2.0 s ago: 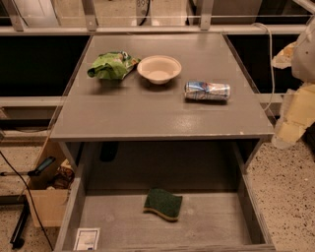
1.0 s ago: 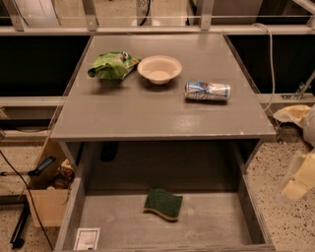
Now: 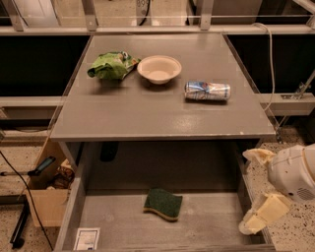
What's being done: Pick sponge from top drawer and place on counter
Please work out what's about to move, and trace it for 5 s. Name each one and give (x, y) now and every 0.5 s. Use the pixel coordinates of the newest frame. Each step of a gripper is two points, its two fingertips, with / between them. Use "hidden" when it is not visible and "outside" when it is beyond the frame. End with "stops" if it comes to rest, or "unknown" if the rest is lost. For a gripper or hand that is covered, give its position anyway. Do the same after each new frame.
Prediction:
robot gripper: (244, 154)/(242, 229) (230, 163)/(227, 236) (224, 170)/(217, 238) (213, 173)/(197, 233) (206, 174)/(185, 230) (202, 173)/(179, 229) (197, 173)/(172, 227) (192, 175)/(166, 230) (186, 178)/(160, 234) (181, 179)/(155, 234) (176, 184)/(154, 227)

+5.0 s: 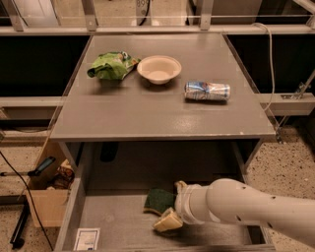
green and yellow sponge: (163, 204) (162, 204) (162, 204) (163, 201) (163, 195) (175, 180) (192, 155) (190, 132) (189, 127) (179, 113) (165, 106)
robot gripper: (176, 184)/(154, 227) (169, 192)/(157, 216) (168, 192)/(157, 215) (169, 190)/(158, 213) (168, 185)/(157, 208) (181, 168)/(170, 195) (199, 142)/(187, 172) (198, 117)/(186, 151) (195, 112)/(184, 145) (185, 99)/(176, 129) (170, 93)/(163, 120)

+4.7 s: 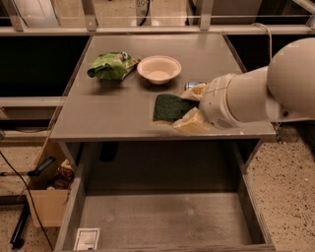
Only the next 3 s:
green and yellow sponge: (176, 110) (159, 105) (150, 104) (145, 105) stops
robot gripper: (181, 96)/(173, 126) (164, 91)/(158, 118) (155, 90)/(151, 115) (149, 92)/(146, 115) (147, 92)/(144, 115) (147, 90)/(145, 117) (150, 84)/(146, 125)

